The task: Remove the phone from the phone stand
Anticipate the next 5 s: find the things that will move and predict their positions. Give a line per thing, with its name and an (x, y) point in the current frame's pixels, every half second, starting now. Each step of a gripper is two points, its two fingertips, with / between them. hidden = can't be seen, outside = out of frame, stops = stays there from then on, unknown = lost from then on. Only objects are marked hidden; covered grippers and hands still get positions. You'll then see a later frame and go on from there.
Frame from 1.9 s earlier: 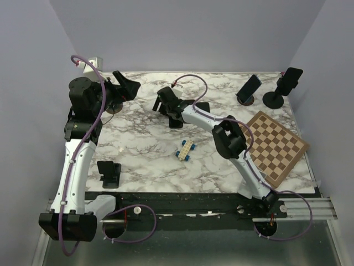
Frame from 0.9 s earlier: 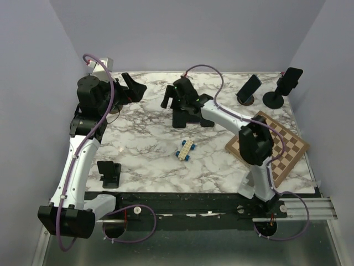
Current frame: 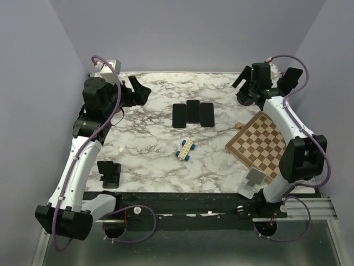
dark phone with blue edge: (249, 88) (249, 88) (249, 88) (249, 88) (248, 87) (246, 87) (249, 75) (238, 86) (228, 107) (225, 113) (225, 117)
robot's right gripper: (236, 84)/(251, 94) (253, 89)/(266, 99) (248, 86)/(260, 93) (249, 82)/(258, 87) (250, 84)/(255, 86) (250, 86)/(251, 86) (254, 74)/(256, 74) (241, 83)/(243, 84) (236, 101)/(237, 101) (229, 107)/(230, 107) (226, 110)/(228, 110)

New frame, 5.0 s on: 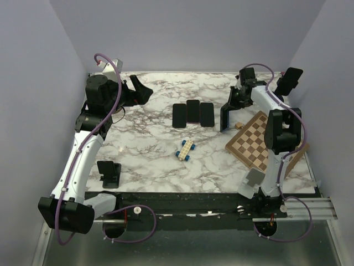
robot's right gripper: (226, 110)/(228, 110) (221, 106)/(222, 106) (219, 108)/(224, 109) (216, 107)/(229, 112) (225, 112)/(242, 114) (252, 104)/(271, 110) (269, 91)/(287, 100) (276, 80)/(292, 90) (281, 76)/(297, 86) (281, 73)/(297, 81) (282, 72)/(298, 79)

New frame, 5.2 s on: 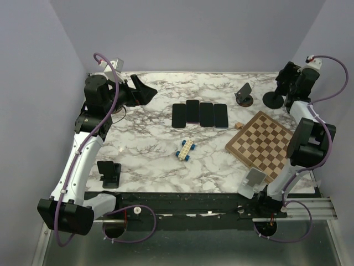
black phone: (287, 81) (287, 81) (287, 83) (288, 84) (288, 86) (288, 88) (265, 99) (234, 119) (222, 134) (215, 138) (208, 141)
black round-base clamp phone stand: (277, 95) (277, 95) (277, 95) (276, 96) (274, 97) (270, 97) (247, 109) (221, 135) (213, 151) (210, 153) (207, 154)
robot's left gripper: (141, 91)/(156, 90) (142, 91)/(157, 91) (142, 91)/(157, 91) (142, 91)/(157, 90) (142, 90)/(157, 90) (143, 90)/(158, 89) (145, 90)/(159, 90) (152, 92)/(167, 93) (159, 100)/(176, 107) (151, 97)/(169, 104) (152, 97)/(170, 105)
robot's right gripper: (282, 71)/(298, 78) (282, 72)/(297, 77) (282, 72)/(296, 76) (283, 73)/(296, 78) (287, 76)/(299, 84) (294, 73)/(303, 84) (270, 77)/(280, 86) (230, 107)/(242, 110) (206, 131)/(221, 127) (201, 132)/(217, 129) (198, 135)/(217, 131)

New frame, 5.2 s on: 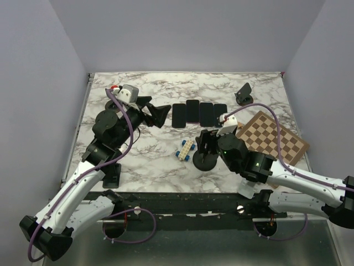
black phone: (206, 142) (211, 142) (213, 142) (211, 143) (211, 144) stops
robot's left gripper: (152, 97)/(170, 105) (157, 99)/(175, 108) (161, 102)/(179, 112) (163, 102)/(180, 113) (164, 103)/(182, 114) (166, 105)/(183, 116) (168, 127)/(181, 136) (192, 157)/(200, 166) (199, 150)/(205, 156) (202, 152)/(206, 156) (201, 151)/(207, 158)
robot's right gripper: (197, 137)/(216, 133) (204, 138)/(223, 133) (204, 140)/(224, 139) (204, 141)/(223, 141) (204, 144)/(222, 143) (205, 145)/(222, 143) (203, 146)/(220, 143) stops

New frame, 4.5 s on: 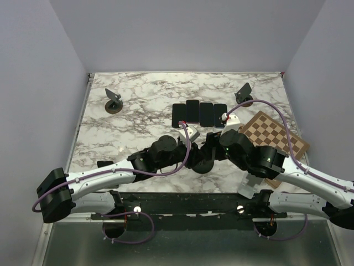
black phone: (211, 146) (211, 146) (210, 147) (208, 150) (208, 153) (208, 160) (210, 163) (216, 160) (214, 155) (201, 146) (192, 140)
robot's left gripper: (202, 152)/(206, 156) (201, 151)/(207, 158) (203, 154)/(206, 158) (201, 155)/(203, 159) (202, 157)/(204, 160) (201, 155)/(203, 158) (201, 154)/(203, 158) (192, 150)/(198, 157) (177, 145)/(186, 158) (176, 143)/(188, 156) (184, 144)/(187, 148)
robot's right gripper: (202, 148)/(218, 145) (202, 148)/(218, 144) (202, 148)/(218, 144) (202, 151)/(217, 144) (201, 156)/(214, 145) (198, 163)/(208, 150) (195, 167)/(205, 154) (203, 158)/(213, 146) (200, 151)/(212, 142) (189, 139)/(203, 134) (183, 140)/(197, 135)

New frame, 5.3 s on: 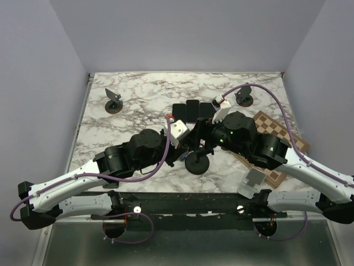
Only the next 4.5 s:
black phone: (191, 140) (189, 142) (178, 139) (155, 134) (146, 127) (154, 117) (161, 110) (167, 114) stops
robot's left gripper: (186, 147)/(186, 147) (183, 149)/(184, 149) (178, 150)/(178, 151) (153, 140)/(153, 140) (145, 133)/(146, 133) (156, 110)/(156, 110) (161, 111)/(161, 111) (167, 115)/(167, 115) (167, 114)/(169, 113) (165, 116)/(174, 112)
robot's right gripper: (181, 139)/(195, 135) (179, 141)/(192, 137) (183, 139)/(197, 133) (208, 132)/(220, 129) (215, 132)/(227, 130) (223, 135)/(233, 133) (216, 136)/(228, 134) (207, 134)/(221, 133) stops

